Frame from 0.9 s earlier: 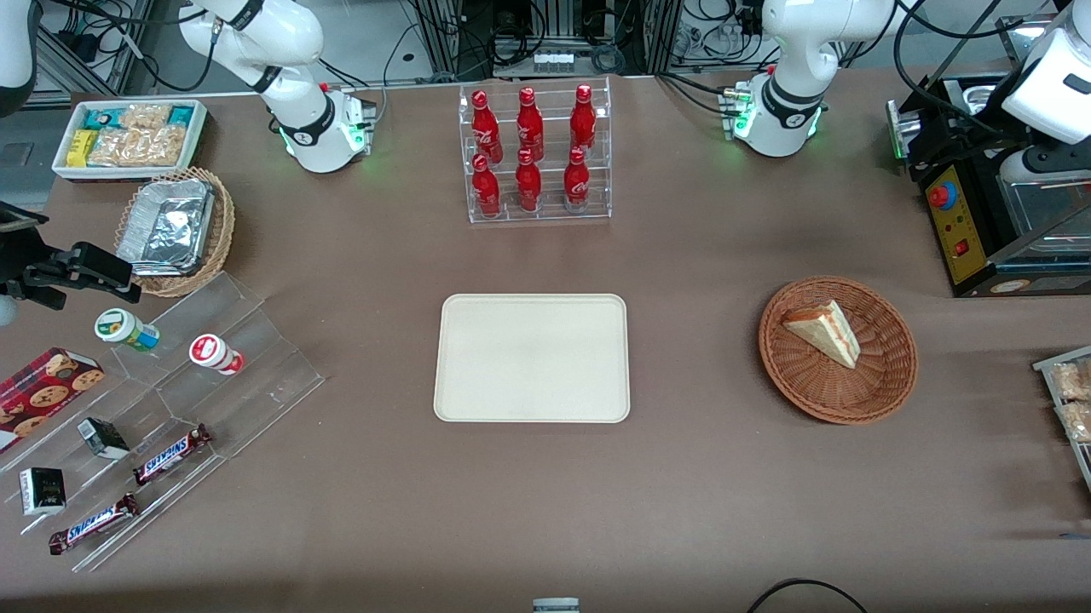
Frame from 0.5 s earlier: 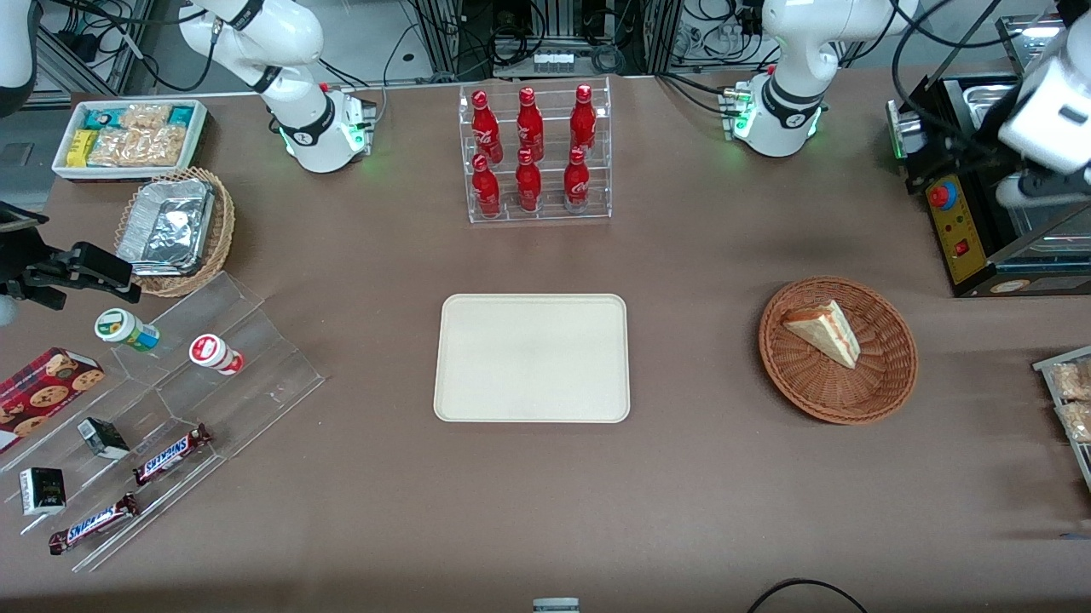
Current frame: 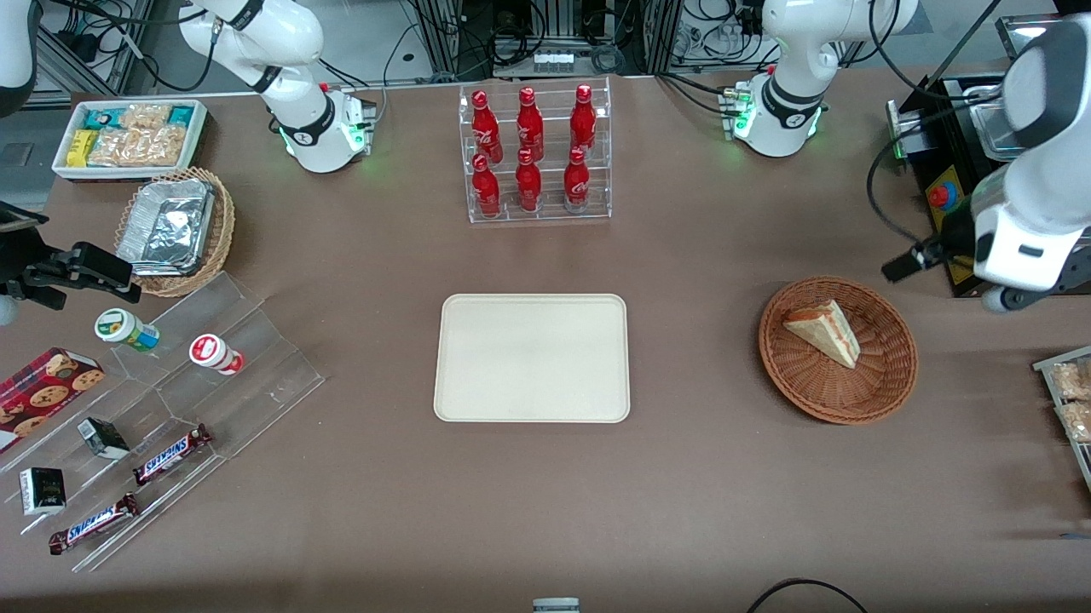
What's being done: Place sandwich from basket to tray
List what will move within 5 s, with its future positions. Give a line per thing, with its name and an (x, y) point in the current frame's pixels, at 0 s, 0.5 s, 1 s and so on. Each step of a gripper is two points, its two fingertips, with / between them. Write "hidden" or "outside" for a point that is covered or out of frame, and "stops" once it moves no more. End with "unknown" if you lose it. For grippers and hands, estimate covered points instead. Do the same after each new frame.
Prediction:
triangular sandwich: (825, 332) (825, 332) (825, 332) (825, 332) (825, 332) (825, 332) (825, 335) (797, 318) (699, 310) (637, 334) (601, 349)
gripper: (889, 275)/(941, 246) (865, 312)/(895, 275) (838, 315)/(863, 282) (827, 327)/(849, 295) (821, 331)/(842, 299) (822, 327)/(833, 308) (825, 327)/(829, 320) (804, 293)/(810, 288) (689, 276)/(698, 273) (620, 295)/(629, 294) (599, 317)/(607, 316)

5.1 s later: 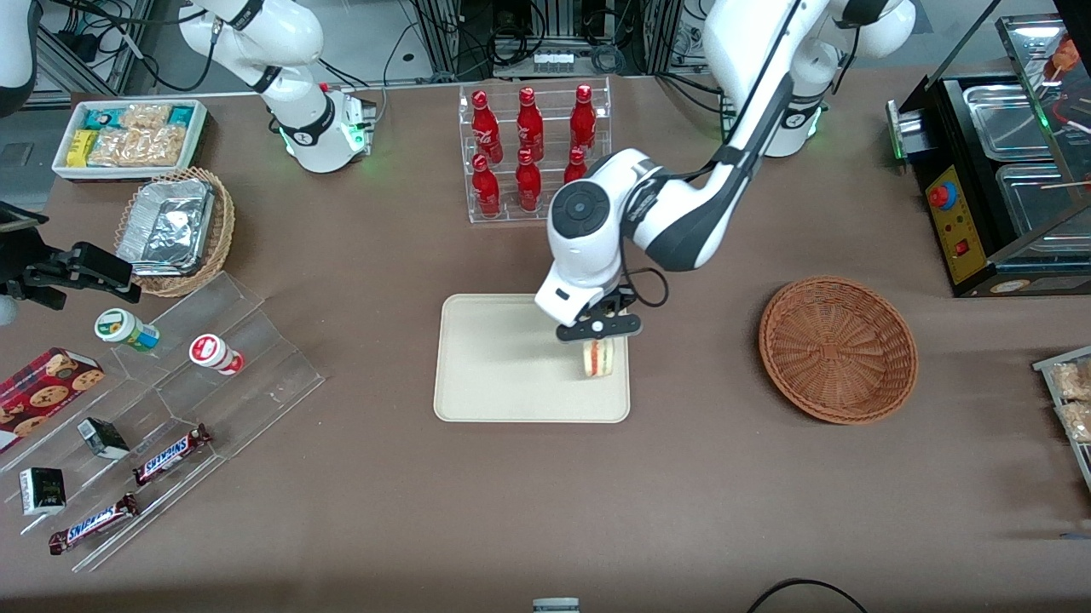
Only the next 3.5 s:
gripper: (594, 319)/(602, 318) (572, 334)/(580, 333) (581, 345)/(588, 344) (580, 348)/(601, 345) (560, 342)/(609, 329) (597, 298)/(654, 276) (690, 297)/(747, 266) (794, 266)/(857, 242)

